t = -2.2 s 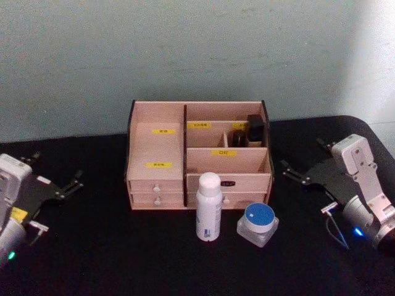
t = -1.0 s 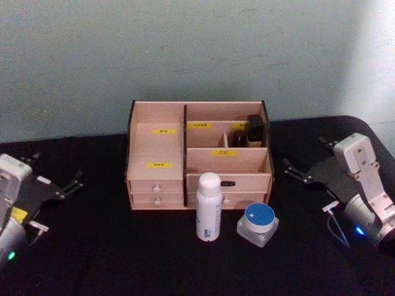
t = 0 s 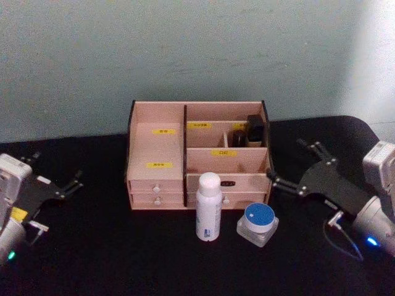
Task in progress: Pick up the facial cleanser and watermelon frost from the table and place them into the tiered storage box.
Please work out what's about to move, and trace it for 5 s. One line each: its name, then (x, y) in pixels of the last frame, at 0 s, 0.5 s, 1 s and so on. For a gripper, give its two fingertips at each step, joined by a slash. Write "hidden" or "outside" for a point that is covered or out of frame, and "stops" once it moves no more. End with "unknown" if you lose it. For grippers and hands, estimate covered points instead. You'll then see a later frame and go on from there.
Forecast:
white spray bottle: (209, 207) (209, 207) (209, 207) (209, 207) (209, 207) (209, 207) (209, 207) (209, 207) (211, 183) (215, 132) (214, 120)
robot's right gripper: (270, 170)/(300, 142) (236, 208)/(257, 173) (215, 221)/(234, 187) (201, 217)/(221, 185) (194, 215)/(213, 185) (195, 214)/(213, 185) (198, 208)/(209, 190) (197, 208)/(209, 190) (200, 186)/(212, 167) (204, 131)/(220, 115) (204, 110)/(221, 97)

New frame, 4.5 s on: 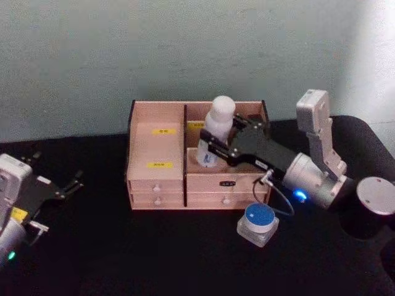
white spray bottle: (215, 132) (214, 120) (213, 113) (210, 124) (210, 130) (209, 130) (206, 129) stops
robot's right gripper: (204, 131)/(220, 115) (204, 110)/(221, 97) (202, 109)/(219, 97) (199, 123)/(215, 111) (199, 130)/(215, 118) (199, 131)/(215, 118) (196, 134)/(219, 115) (196, 131)/(222, 109) (209, 133)/(235, 107) (238, 177)/(260, 145) (249, 210)/(269, 179)

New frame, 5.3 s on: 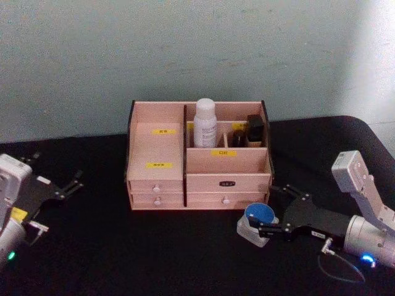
clear jar with blue lid: (258, 224) (258, 224) (258, 224) (258, 224) (258, 224) (258, 224) (258, 224) (258, 223) (257, 222) (246, 214) (219, 196)
robot's right gripper: (252, 219)/(272, 190) (252, 225)/(272, 197) (251, 228)/(271, 201) (250, 229)/(270, 202) (248, 229)/(268, 202) (248, 228)/(268, 202) (248, 228)/(268, 203) (250, 224)/(264, 205) (250, 224)/(264, 205) (241, 216)/(254, 196) (215, 199)/(226, 176)

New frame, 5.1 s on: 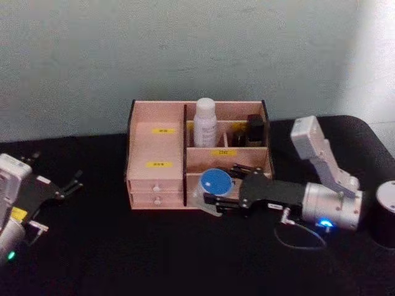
clear jar with blue lid: (214, 192) (182, 172) (163, 158) (159, 147) (159, 144) (159, 143) (159, 144) (158, 146) stops
robot's right gripper: (207, 195)/(218, 172) (174, 175)/(185, 151) (155, 160)/(167, 138) (150, 148)/(164, 128) (151, 143)/(165, 125) (151, 143)/(166, 125) (149, 146)/(168, 123) (149, 147)/(169, 121) (165, 161)/(182, 132) (225, 173)/(244, 145) (299, 126)/(332, 113)

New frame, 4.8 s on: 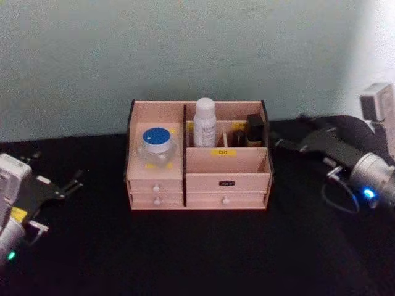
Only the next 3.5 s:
robot's right gripper: (276, 134)/(305, 116) (298, 141)/(334, 129) (291, 150)/(325, 137) stops

